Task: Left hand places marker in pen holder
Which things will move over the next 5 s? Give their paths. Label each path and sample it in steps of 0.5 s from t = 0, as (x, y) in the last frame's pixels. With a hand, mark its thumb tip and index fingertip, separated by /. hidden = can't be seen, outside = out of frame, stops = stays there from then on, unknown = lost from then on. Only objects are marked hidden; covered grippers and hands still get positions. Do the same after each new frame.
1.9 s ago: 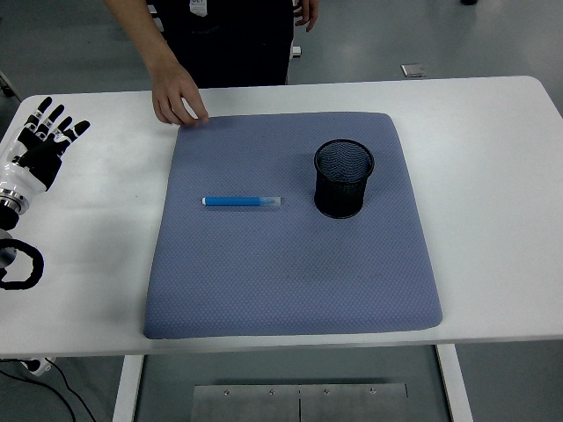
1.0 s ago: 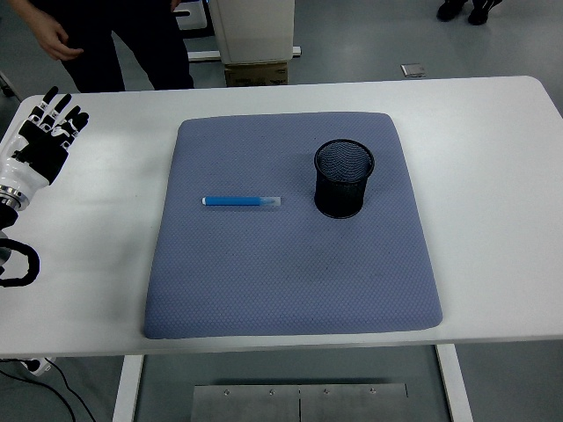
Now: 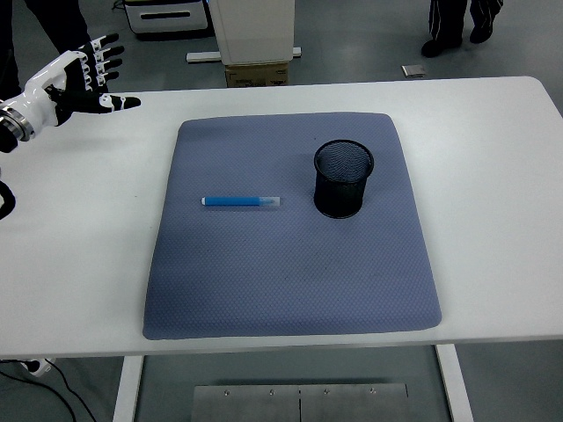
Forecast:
blue marker: (241, 201) (241, 201) (241, 201) (241, 201) (241, 201) (241, 201) (241, 201) (240, 202) (240, 203) (237, 210) (234, 216)
black and white robot hand: (140, 102)/(119, 75) (188, 123)/(196, 47) (190, 183)/(222, 116) (201, 211)/(243, 150) (212, 222)/(262, 165) (219, 231)/(274, 181) (224, 234)/(279, 186) (224, 236)/(277, 194) (225, 234)/(274, 202) (230, 228)/(262, 212) (234, 225)/(256, 218)

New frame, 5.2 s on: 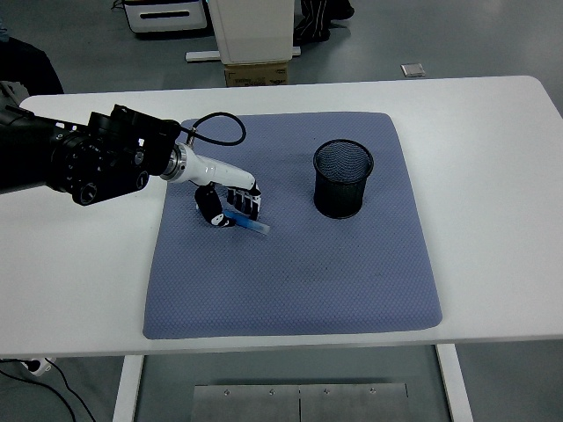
blue marker: (232, 218) (232, 218) (240, 212) (242, 209) (245, 205) (248, 195) (251, 201) (255, 217) (257, 226) (257, 227) (255, 230)
black and white robot hand: (235, 223)/(254, 220) (233, 225)/(248, 224) (239, 219)/(252, 219) (242, 216)/(255, 217) (245, 212)/(259, 213) (247, 202)/(261, 202) (249, 208)/(263, 208) (248, 219)/(269, 215) (247, 226)/(270, 220) (247, 228)/(266, 226) (247, 230)/(263, 230)

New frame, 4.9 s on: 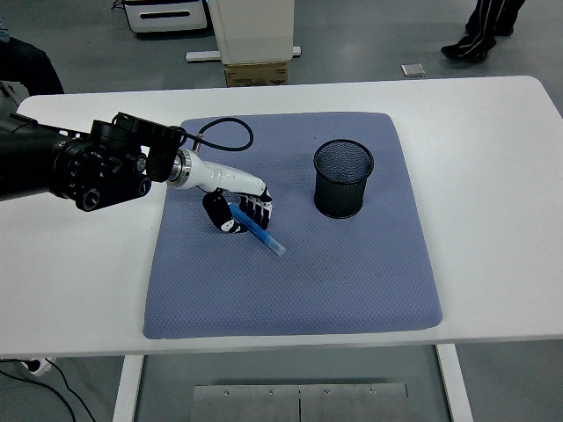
blue marker: (256, 229) (253, 234) (251, 236) (256, 223) (254, 230) (254, 230) (254, 230) (254, 230) (254, 231) (254, 228) (264, 215)
black and white robot hand: (247, 229)/(264, 229) (246, 232)/(259, 234) (245, 235)/(257, 237) (252, 221)/(262, 222) (252, 210)/(266, 215) (260, 218)/(274, 220) (257, 229)/(276, 229) (253, 237)/(278, 234) (253, 239)/(274, 239) (255, 233)/(268, 236) (266, 217)/(278, 219)

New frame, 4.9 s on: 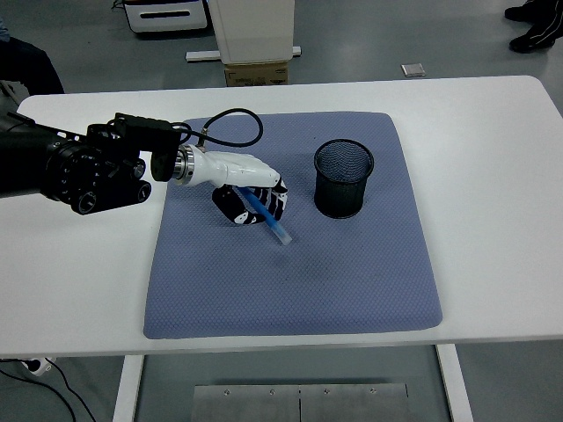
blue marker: (263, 213) (268, 227) (268, 227) (268, 227) (268, 227) (266, 228) (260, 231) (262, 217) (280, 197) (302, 173) (327, 153)
black and white robot hand: (265, 219)/(276, 221) (275, 206)/(288, 211) (278, 220)/(300, 216) (268, 234)/(298, 226) (263, 240)/(291, 236) (262, 241)/(284, 241) (262, 242)/(275, 244) (266, 226)/(279, 228) (286, 206)/(300, 206) (308, 182)/(323, 178) (332, 161)/(346, 155)

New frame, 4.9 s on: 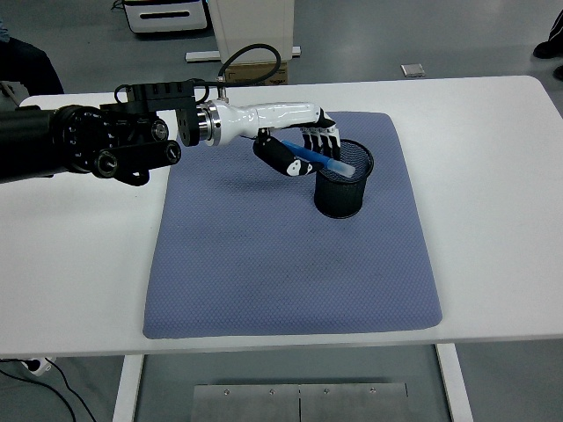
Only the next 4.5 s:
blue marker: (318, 158) (357, 133) (372, 108) (377, 120) (377, 124) (372, 126) (346, 170) (343, 181) stops
black and white robot hand: (323, 165)/(337, 160) (365, 144)/(377, 138) (382, 115)/(391, 106) (386, 125)/(393, 113) (383, 128)/(389, 114) (375, 129)/(380, 115) (372, 131)/(371, 75) (286, 93)/(264, 32) (171, 72)/(126, 19) (68, 85)/(8, 44)

